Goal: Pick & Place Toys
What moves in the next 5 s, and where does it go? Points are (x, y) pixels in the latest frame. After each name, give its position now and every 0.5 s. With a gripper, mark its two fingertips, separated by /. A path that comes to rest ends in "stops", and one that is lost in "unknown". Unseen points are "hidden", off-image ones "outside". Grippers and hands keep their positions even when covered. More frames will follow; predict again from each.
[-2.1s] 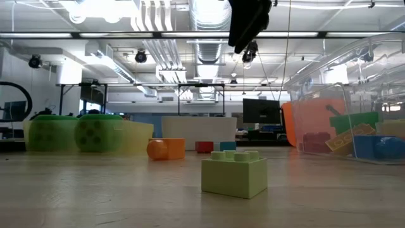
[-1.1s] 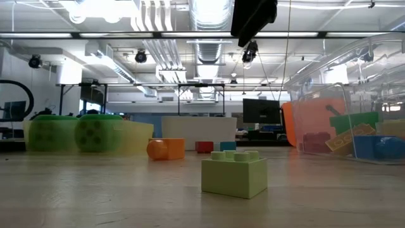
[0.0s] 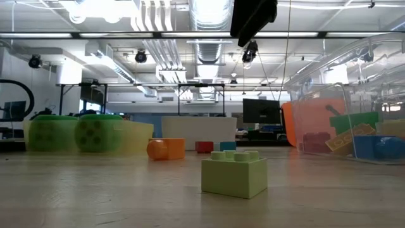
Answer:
robot's left gripper: outside outside outside outside (123, 11)/outside outside outside outside outside outside outside
robot's right gripper: (234, 37)/(241, 46) (234, 37)/(241, 46) (238, 31)/(243, 41) (254, 3)/(249, 14) outside outside outside outside outside outside outside

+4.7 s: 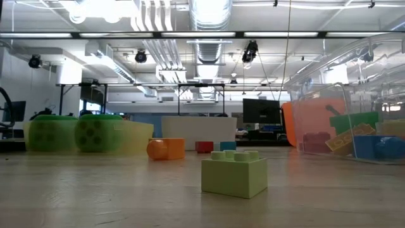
yellow building block: hidden hidden hidden (331, 21) (351, 63) (368, 101) (367, 111) (366, 114) (372, 126) stops
dark green building block: (354, 123) (354, 123) (354, 123) (354, 123) (354, 123) (353, 123) (335, 134) (332, 141) stops
robot's left gripper: outside outside (144, 3)/outside (129, 5)/outside (118, 16)/(106, 1) (116, 19)/(104, 5) (116, 19)/(104, 5) (115, 22)/(102, 10) stops
robot's right gripper: outside outside outside (338, 28)/(334, 32) (358, 76)/(353, 80) (367, 106)/(362, 109) (367, 112)/(361, 115) (368, 119)/(363, 122) (375, 134)/(370, 135) stops

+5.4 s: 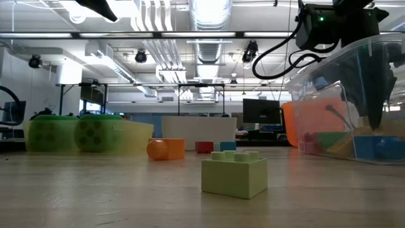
robot's left gripper: (117, 20)/(106, 9) (117, 20)/(107, 8) (118, 19)/(107, 7) (128, 6)/outside (147, 17)/outside (164, 76)/(144, 81) (172, 107)/(146, 116) (171, 138)/(143, 152) (162, 145)/(145, 150) (151, 148)/(144, 150) (151, 148)/(141, 151)
robot's right gripper: (373, 129)/(371, 131) (384, 130)/(379, 135) (374, 116)/(371, 121) (371, 81)/(368, 89) (366, 63)/(363, 71) (337, 45)/(331, 62) (333, 34)/(331, 50) (322, 30)/(323, 45) (320, 35)/(322, 48) stops

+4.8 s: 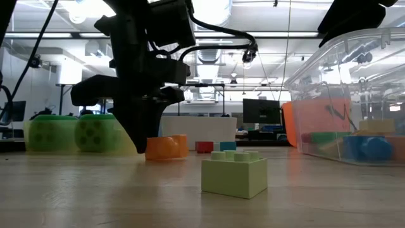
orange toy block with round knob: (166, 148) (166, 149) (166, 149) (166, 149) (166, 149) (166, 149) (170, 125) (178, 54) hidden hidden hidden
robot's left gripper: (151, 148)/(144, 150) (153, 147)/(137, 151) (178, 126)/(157, 129) (187, 123)/(168, 123) (183, 148)/(162, 156) (182, 152)/(165, 161) (175, 142)/(161, 147) (195, 57)/(187, 45) outside outside outside
robot's right gripper: (319, 34)/(320, 49) (319, 35)/(321, 49) (320, 35)/(320, 49) (319, 34)/(320, 49) (320, 35)/(320, 50) (320, 35)/(320, 50) (317, 32)/(318, 48) (308, 14)/(304, 33) outside outside outside

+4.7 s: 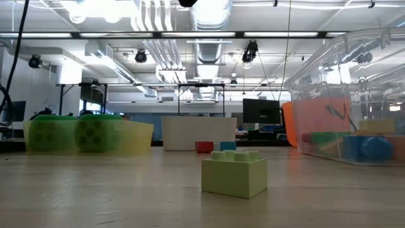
orange toy block with round knob: hidden hidden hidden hidden hidden (323, 13) (343, 47) (351, 84) (352, 98) (349, 102) (350, 107)
yellow building block: (377, 127) (377, 127) (377, 127) (377, 127) (377, 127) (377, 127) (377, 127) (377, 127) (374, 127) (369, 127) (366, 130)
robot's left gripper: outside outside outside outside outside (122, 8)/outside (126, 28)/outside (124, 25)/outside (124, 26)/outside stops
robot's right gripper: outside outside outside outside outside (330, 13)/(325, 18) (347, 55)/(342, 57) (349, 92)/(344, 93) (355, 107)/(349, 109) (350, 109)/(346, 110) (354, 113)/(350, 114)

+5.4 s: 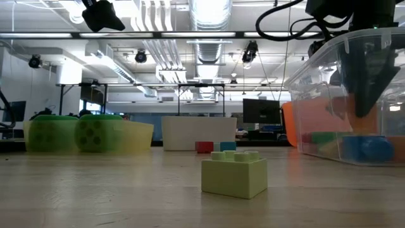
orange toy block with round knob: (358, 113) (361, 113) (360, 117) (350, 120) stops
teal block: (228, 147) (228, 147) (228, 147) (228, 147) (228, 147) (228, 147) (228, 147) (228, 147) (229, 140) (236, 105) (242, 70)
robot's left gripper: (123, 29)/outside (123, 29)/outside (123, 29)/outside (123, 30)/outside (129, 20)/outside (111, 22)/outside stops
robot's right gripper: (359, 118)/(354, 119) (364, 117)/(357, 119) (369, 113)/(354, 119) (367, 62)/(356, 75) (285, 35)/(292, 45) (231, 76)/(235, 80) (223, 127)/(222, 122) (227, 148)/(226, 143) (227, 153)/(227, 150) (227, 152)/(227, 150) (236, 79)/(236, 82)

